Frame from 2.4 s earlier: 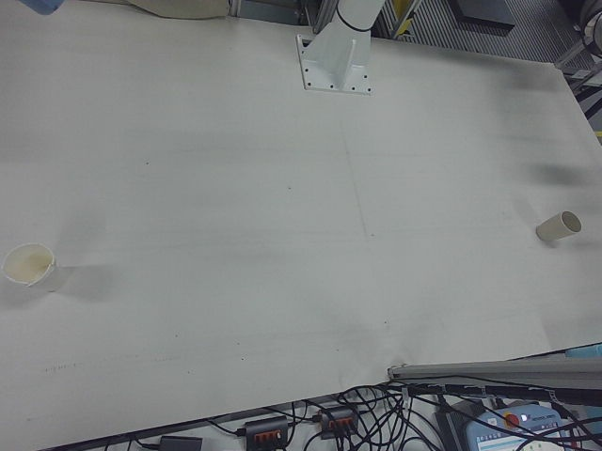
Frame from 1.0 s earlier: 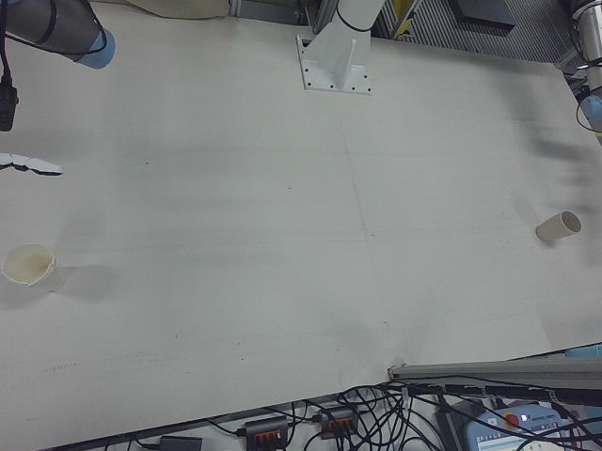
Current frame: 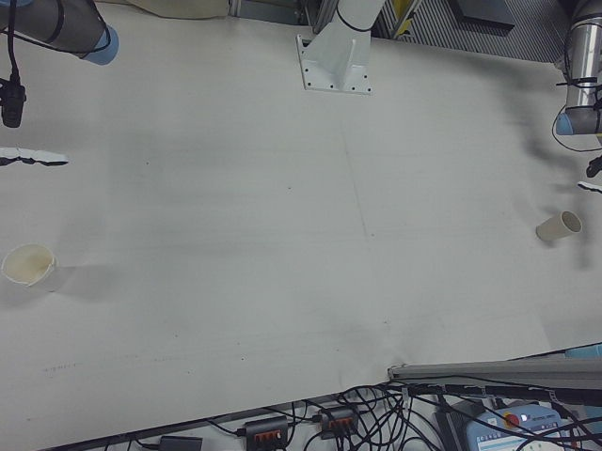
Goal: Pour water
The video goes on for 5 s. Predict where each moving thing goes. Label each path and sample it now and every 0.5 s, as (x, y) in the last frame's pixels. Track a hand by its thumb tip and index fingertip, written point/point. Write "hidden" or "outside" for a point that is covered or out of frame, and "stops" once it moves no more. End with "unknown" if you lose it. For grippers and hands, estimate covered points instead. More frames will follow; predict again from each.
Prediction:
tall beige cup: (558, 226) (558, 226) (558, 226) (557, 225) (557, 223) (562, 219) (566, 215) (571, 212) (576, 210) (584, 210) (590, 210)
left robot hand: (68, 161)/(0, 258) (62, 157)/(0, 255) (57, 155)/(0, 253) (53, 154)/(0, 251) (49, 152)/(0, 250) outside outside outside (20, 214)/(4, 293) (54, 228)/(20, 300) (72, 238)/(33, 295)
right robot hand: (578, 184)/(600, 242) (559, 193)/(594, 253) (548, 200)/(583, 251) (542, 206)/(570, 242) (537, 211)/(560, 234) (540, 207)/(566, 230) (543, 203)/(572, 227) (547, 199)/(576, 224) (552, 196)/(582, 222) (561, 195)/(593, 222) (566, 194)/(599, 222)

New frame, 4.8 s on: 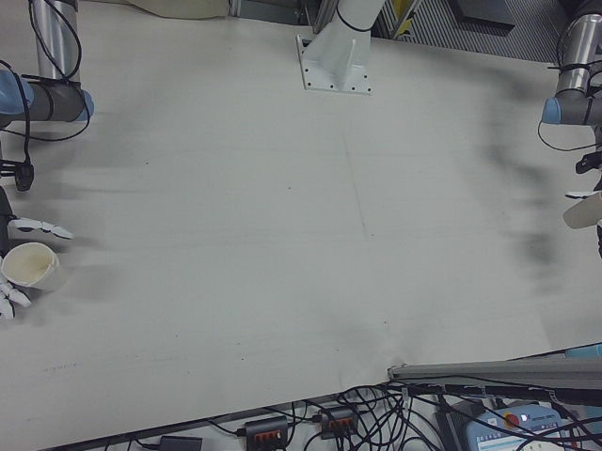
stacked white paper cups: (34, 268) (34, 255) (35, 243) (108, 209) (184, 174) (261, 139) (300, 151) (338, 164) (367, 173) hidden hidden
tall beige cup: (589, 210) (591, 210) (593, 210) (546, 206) (498, 202) (450, 198) (436, 199) (423, 200) (430, 200) (492, 201) (554, 202)
left robot hand: (72, 236)/(29, 303) (71, 240)/(38, 284) (69, 243)/(47, 264) (135, 208)/(116, 237) (205, 171)/(188, 210) (275, 134)/(261, 183) (315, 146)/(304, 192) (355, 158)/(347, 201) (384, 166)/(379, 208) outside outside
right robot hand: (565, 195)/(598, 222) (567, 194)/(600, 222) (568, 194)/(600, 222) (525, 188)/(551, 217) (479, 182)/(497, 212) (434, 177)/(443, 208) (419, 178)/(427, 209) (405, 179)/(412, 210) (411, 180)/(419, 211) (472, 180)/(488, 212) (532, 181)/(557, 213)

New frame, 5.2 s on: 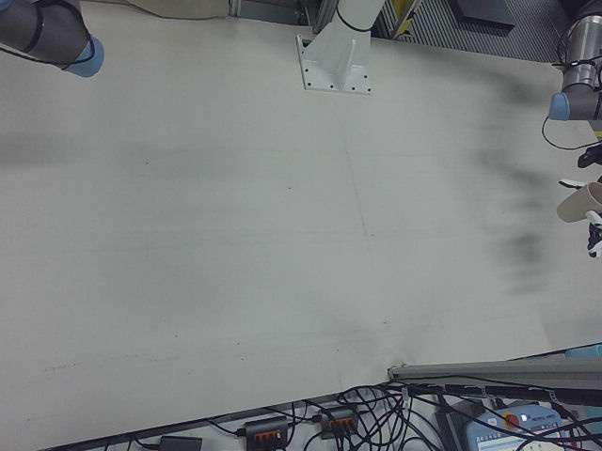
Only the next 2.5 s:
stacked white paper cups: hidden hidden hidden (24, 321) (23, 310) (22, 294)
tall beige cup: (582, 202) (591, 195) (580, 199) (565, 205) (542, 212) (520, 217)
right robot hand: (560, 181)/(588, 213) (570, 176)/(599, 207) (558, 181)/(586, 210) (544, 187)/(568, 215) (530, 193)/(550, 221) (519, 199)/(537, 226)

